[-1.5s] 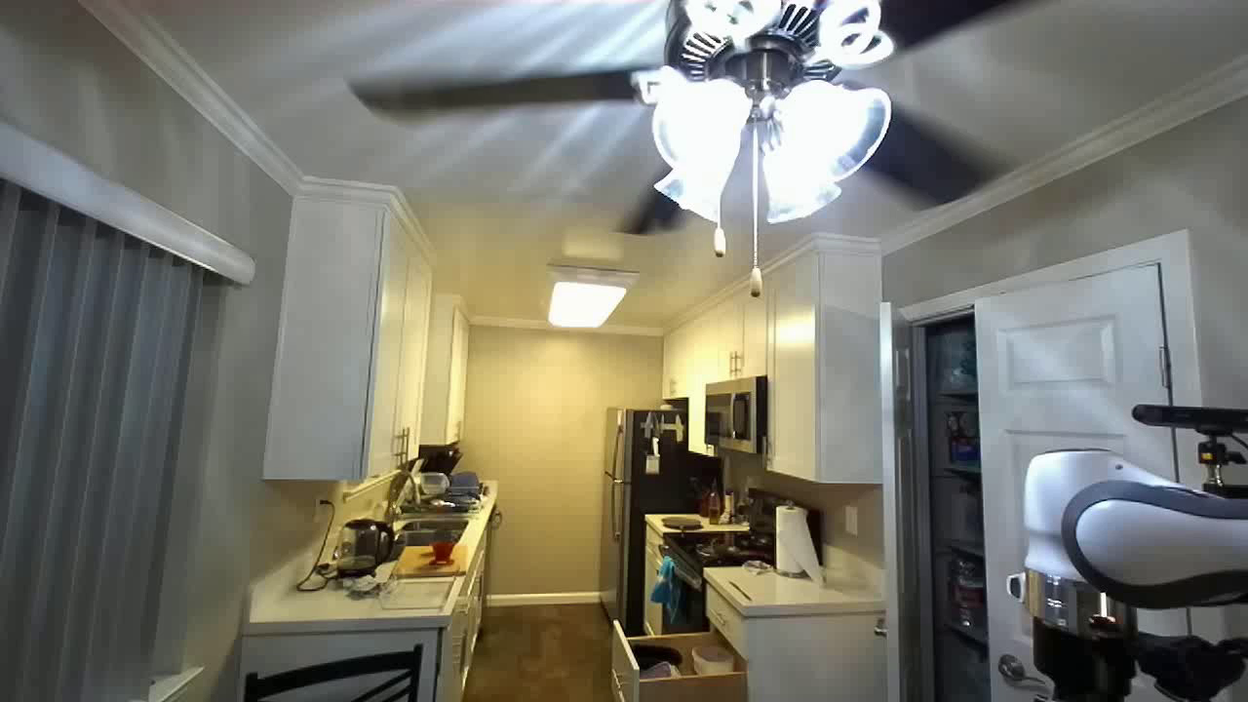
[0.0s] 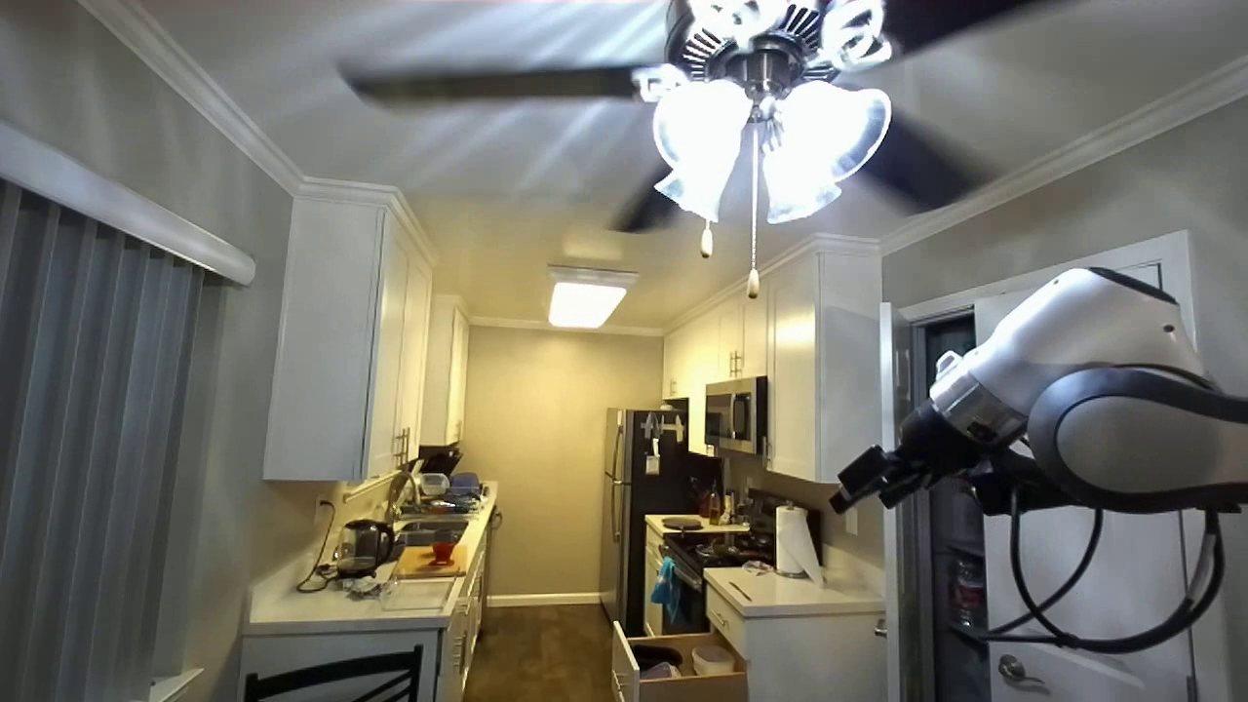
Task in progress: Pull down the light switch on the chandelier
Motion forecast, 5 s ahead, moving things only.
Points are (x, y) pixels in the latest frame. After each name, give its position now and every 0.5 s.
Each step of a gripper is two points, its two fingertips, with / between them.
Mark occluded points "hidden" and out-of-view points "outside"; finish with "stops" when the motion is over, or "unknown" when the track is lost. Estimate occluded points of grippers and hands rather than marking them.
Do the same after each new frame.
wooden pull-chain knob: (755, 283) (755, 283) (755, 283) (755, 283) (755, 283) (755, 283) (755, 283) (755, 283) (755, 283) (755, 280) (766, 247)
gripper: (882, 501)/(836, 505) (842, 416)/(796, 405) (835, 400)/(789, 386) (827, 336)/(780, 323) (802, 296)/(756, 286) (771, 289)/(726, 283) (755, 296)/(720, 290) (745, 293)/(731, 290) (751, 289)/(728, 283) (745, 285)/(736, 283) (747, 285)/(743, 284)

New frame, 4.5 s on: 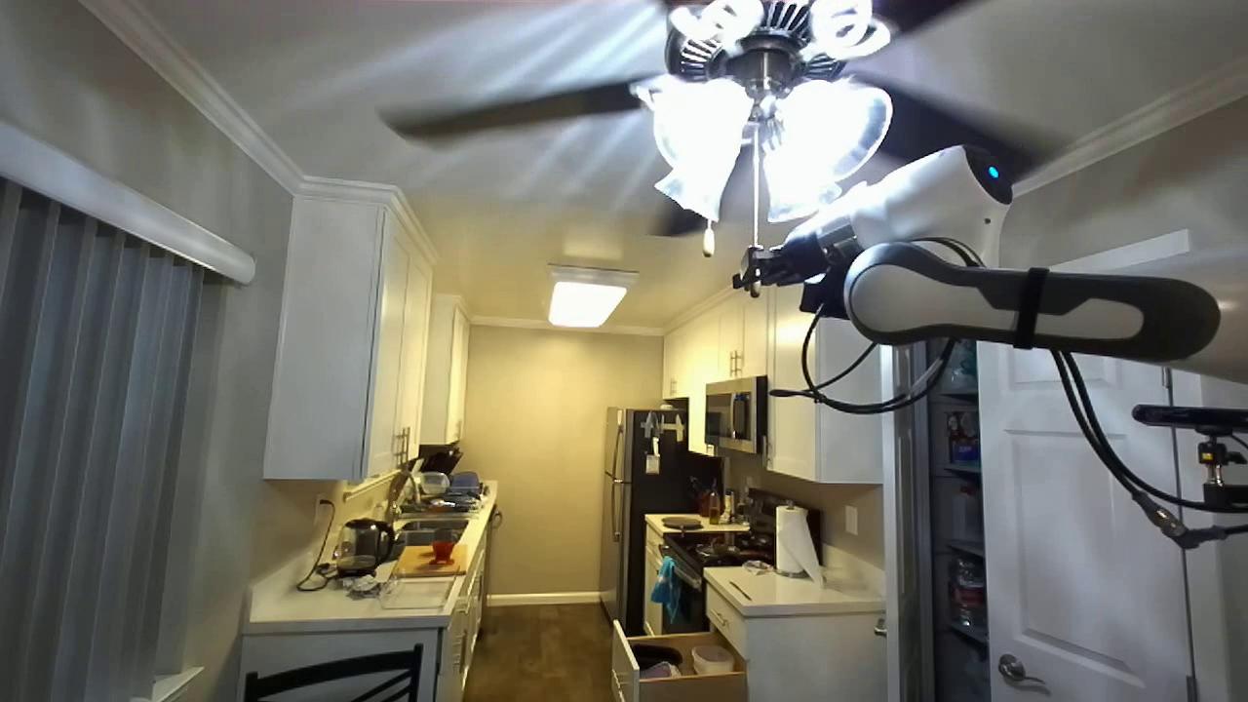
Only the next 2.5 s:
wooden pull-chain knob: (755, 283) (765, 249) (775, 216) (776, 221) (741, 273) (792, 265)
gripper: (745, 285)/(735, 283) (747, 283)/(743, 282) (748, 294)/(744, 293) (754, 309)/(735, 305) (767, 329)/(728, 324) (770, 341)/(728, 336)

